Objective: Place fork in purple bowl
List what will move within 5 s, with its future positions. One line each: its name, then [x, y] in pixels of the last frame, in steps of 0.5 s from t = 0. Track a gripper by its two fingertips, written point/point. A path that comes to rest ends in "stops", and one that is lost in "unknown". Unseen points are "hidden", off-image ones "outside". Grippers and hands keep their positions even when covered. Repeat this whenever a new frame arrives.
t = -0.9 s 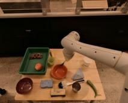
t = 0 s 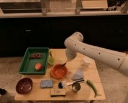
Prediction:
metal fork: [66, 62] [68, 63] [68, 63] [67, 64] [55, 69] [50, 71] [44, 74] [38, 79] [32, 84] [30, 84] [30, 83]
robot's right gripper: [69, 62]/[69, 61] [71, 62]/[70, 61] [71, 63]/[70, 62] [70, 64]/[70, 63] [61, 65]/[60, 65] [53, 68]/[52, 67] [48, 71]/[46, 70] [41, 76]/[39, 75] [36, 81]/[35, 80] [32, 80]/[30, 80] [33, 79]/[32, 79]

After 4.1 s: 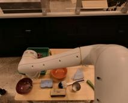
metal fork: [31, 85] [30, 84] [30, 82] [29, 81] [29, 80] [28, 78] [28, 77] [26, 78] [23, 82] [21, 85] [19, 88]
robot's right gripper: [35, 81]/[34, 80] [31, 80]/[30, 80] [32, 79]/[31, 79] [32, 78]/[31, 77] [32, 76]/[31, 75] [32, 75]/[31, 74] [32, 73]/[31, 72] [32, 71]/[31, 71] [28, 75]/[27, 75] [26, 79]/[25, 78] [23, 82]/[22, 81]

